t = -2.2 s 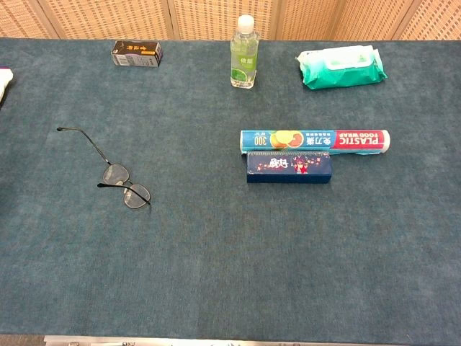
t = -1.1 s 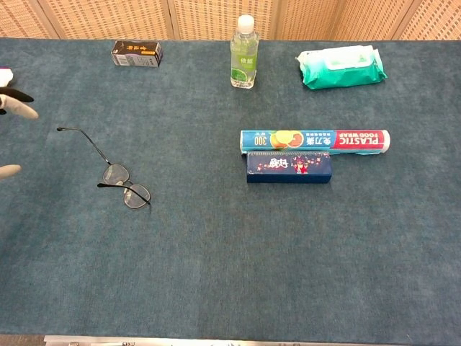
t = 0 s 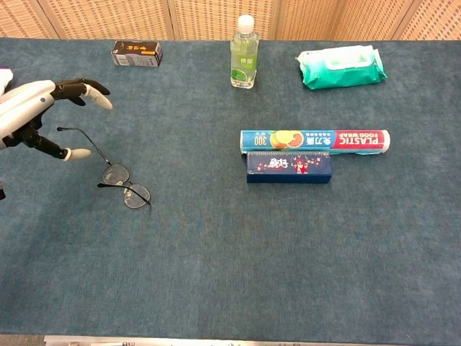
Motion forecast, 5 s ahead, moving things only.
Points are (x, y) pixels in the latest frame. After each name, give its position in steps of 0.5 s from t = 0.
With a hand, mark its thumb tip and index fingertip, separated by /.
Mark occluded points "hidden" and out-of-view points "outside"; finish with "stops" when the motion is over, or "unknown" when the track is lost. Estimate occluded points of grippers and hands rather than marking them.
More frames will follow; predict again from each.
thin black-framed eyeglasses: (115, 177) (115, 177) (115, 177) (115, 177) (108, 170) (98, 161) (91, 156) (91, 156) (95, 158) (99, 162) (98, 168)
left robot hand: (90, 152)/(112, 108) (98, 145)/(116, 101) (96, 139)/(110, 95) (91, 134)/(101, 90) (78, 133)/(87, 90) (58, 134)/(67, 91) (39, 137)/(48, 92) (33, 134)/(40, 83) (49, 129)/(56, 76) (78, 132)/(86, 78) (96, 148)/(106, 96)

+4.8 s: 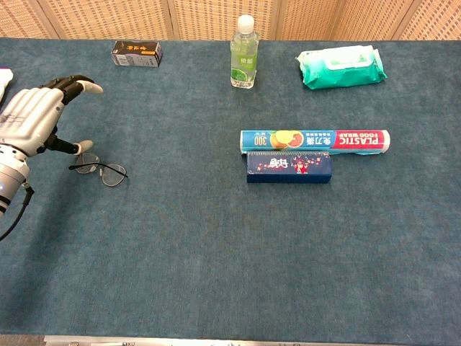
left robot hand: (92, 143)/(102, 91) (102, 157)/(114, 107) (112, 161)/(125, 114) (108, 154)/(121, 105) (91, 145)/(103, 88) (67, 141)/(77, 72) (87, 159)/(100, 90) (96, 165)/(110, 102) (91, 159)/(103, 103) (89, 157)/(100, 105) (91, 159)/(104, 114)

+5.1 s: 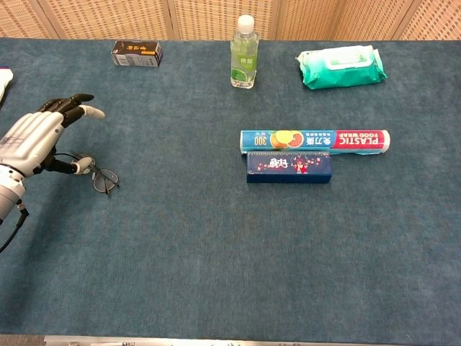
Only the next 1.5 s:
thin black-framed eyeglasses: (93, 172) (92, 181) stops
left robot hand: (91, 160)/(104, 116) (97, 172)/(110, 128) (91, 162)/(104, 111) (23, 143)/(39, 79)

